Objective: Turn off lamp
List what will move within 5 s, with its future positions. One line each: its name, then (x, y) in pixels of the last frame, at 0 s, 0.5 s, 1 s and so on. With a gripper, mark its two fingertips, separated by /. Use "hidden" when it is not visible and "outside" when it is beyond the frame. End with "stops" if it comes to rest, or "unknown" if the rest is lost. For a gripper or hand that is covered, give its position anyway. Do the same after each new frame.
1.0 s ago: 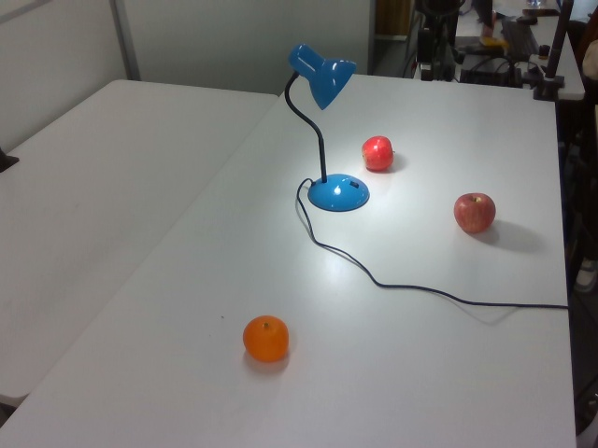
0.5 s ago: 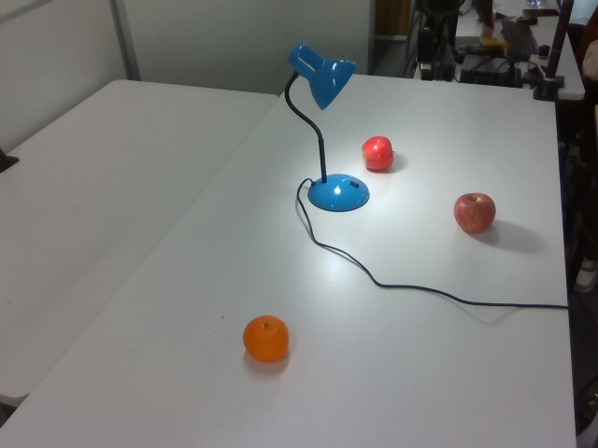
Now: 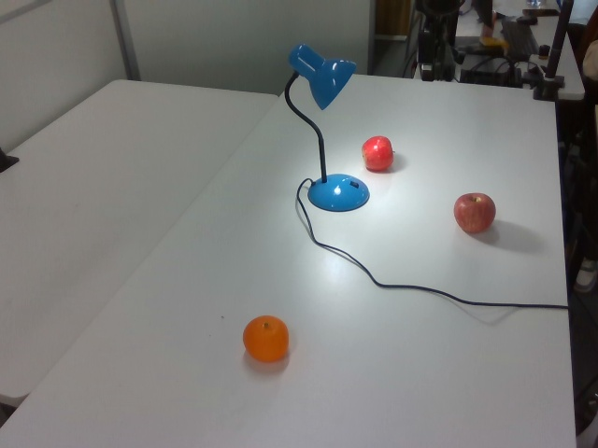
gripper: (437, 61)/(427, 79) (432, 74)/(432, 75) (423, 84)/(423, 84) (414, 131)/(414, 131) (403, 163)/(403, 163) (380, 176)/(380, 176) (360, 181)/(360, 181) (357, 183)/(357, 183) (357, 184)/(357, 184) (364, 188)/(364, 188) (378, 188)/(378, 188)

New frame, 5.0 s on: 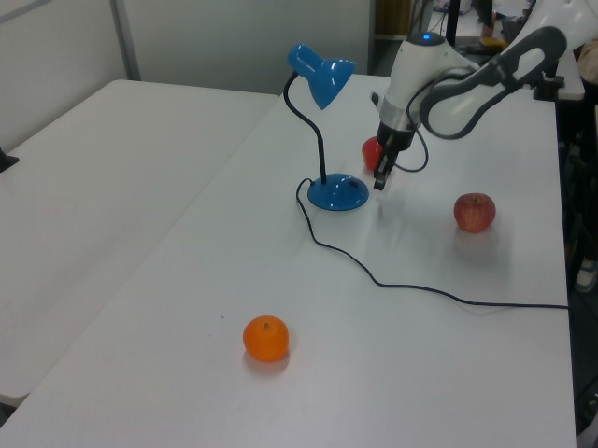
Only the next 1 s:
gripper: (378, 188)/(378, 188) (406, 148)/(406, 148) (424, 92)/(423, 93)

